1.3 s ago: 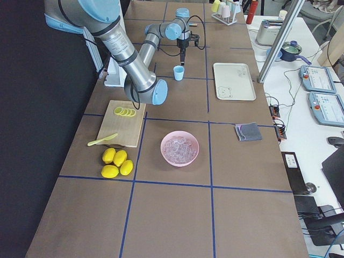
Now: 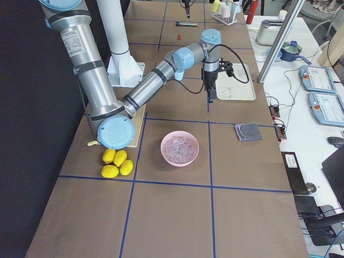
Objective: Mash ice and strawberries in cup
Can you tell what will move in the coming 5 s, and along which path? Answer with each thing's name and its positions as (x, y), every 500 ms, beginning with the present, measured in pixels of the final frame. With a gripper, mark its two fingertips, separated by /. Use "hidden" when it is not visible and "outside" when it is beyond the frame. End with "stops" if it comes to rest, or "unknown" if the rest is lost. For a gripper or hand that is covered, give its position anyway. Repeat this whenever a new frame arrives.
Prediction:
red strawberry: (180, 37) (180, 37) (180, 37) (180, 37) (180, 37) (180, 37) (180, 37) (181, 36) (182, 36) (183, 43) (183, 53)
robot's left gripper: (188, 14)/(188, 19) (184, 26)/(184, 32) (182, 32)/(182, 38) (181, 34)/(181, 39) (180, 35)/(180, 40) (180, 36)/(180, 39) (180, 37)/(180, 39) (179, 34)/(179, 37) (181, 35)/(181, 37) (182, 41)/(183, 43) (183, 55)/(184, 57)
robot's right gripper: (207, 91)/(210, 102) (205, 111)/(210, 125) (202, 121)/(207, 136) (202, 122)/(207, 137) (202, 122)/(207, 137) (202, 122)/(207, 137) (202, 122)/(207, 136) (201, 122)/(206, 136) (198, 127)/(203, 142) (191, 142)/(195, 159) (188, 161)/(193, 179)

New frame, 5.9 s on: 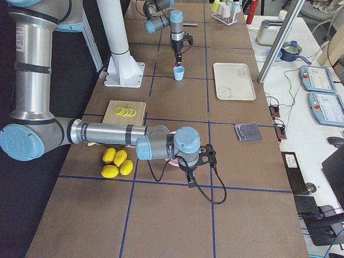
robot's left gripper: (177, 65)/(178, 67) (178, 67)/(179, 69) (179, 66)/(180, 69) (180, 61)/(182, 67) (186, 46)/(187, 52) (193, 29)/(193, 35) (194, 12)/(193, 18) (194, 11)/(193, 17) (195, 16)/(193, 21) (194, 18)/(194, 23) (194, 19)/(194, 24)

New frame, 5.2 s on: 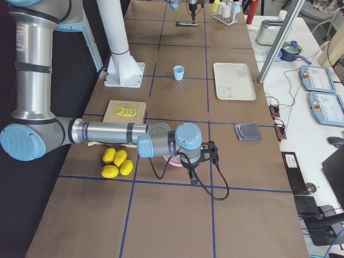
steel muddler with black tip: (187, 24) (187, 24) (187, 24) (187, 24) (187, 23) (188, 22) (192, 14) (195, 7) (191, 9) (183, 15) (179, 20)
robot's left gripper: (194, 20)/(193, 25) (192, 22)/(192, 27) (192, 22)/(191, 27) (191, 23)/(191, 28) (191, 26)/(191, 27) (193, 24)/(193, 25) (201, 12)/(200, 13) (206, 1)/(205, 3) (201, 1)/(199, 2) (191, 6)/(189, 6) (183, 17)/(181, 18)

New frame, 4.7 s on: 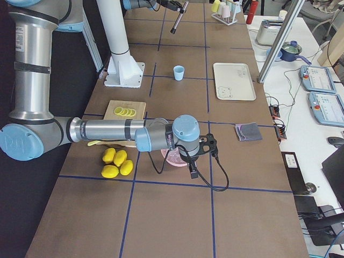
steel muddler with black tip: (180, 17) (178, 23) (180, 32) (183, 41) (186, 50) (186, 53) (186, 55) (185, 58) (185, 58) (184, 58) (186, 55)
robot's left gripper: (185, 13)/(183, 13) (183, 19)/(181, 20) (185, 33)/(183, 34) (186, 37)/(184, 38) (190, 46)/(188, 47) (191, 48)/(189, 49) (190, 51)/(188, 52) (189, 54)/(187, 55) (189, 56)/(187, 57) (189, 56)/(187, 58) (189, 49)/(186, 51)

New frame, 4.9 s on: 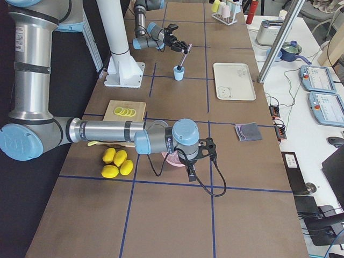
steel muddler with black tip: (184, 58) (190, 47) (196, 37) (199, 30) (198, 27) (193, 24) (188, 21) (186, 21) stops
robot's left gripper: (189, 53)/(186, 54) (190, 38)/(188, 39) (200, 30)/(197, 31) (207, 27)/(205, 28) (203, 27)/(202, 27) (198, 22)/(198, 22) (193, 22)/(193, 23) (192, 23)/(191, 24) (191, 23)/(191, 25) (191, 23)/(191, 24) (191, 21)/(191, 25)

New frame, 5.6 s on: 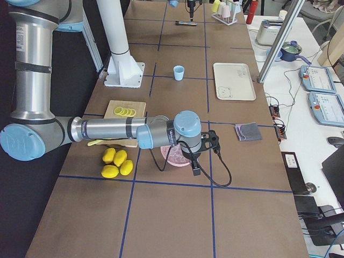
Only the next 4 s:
robot's left gripper: (192, 17)/(192, 22) (196, 5)/(195, 11) outside/(193, 2) outside stops
robot's right gripper: (191, 153)/(196, 171) (191, 154)/(196, 172) (190, 157)/(194, 175) (188, 161)/(191, 180) (190, 161)/(192, 181) (192, 155)/(194, 174) stops

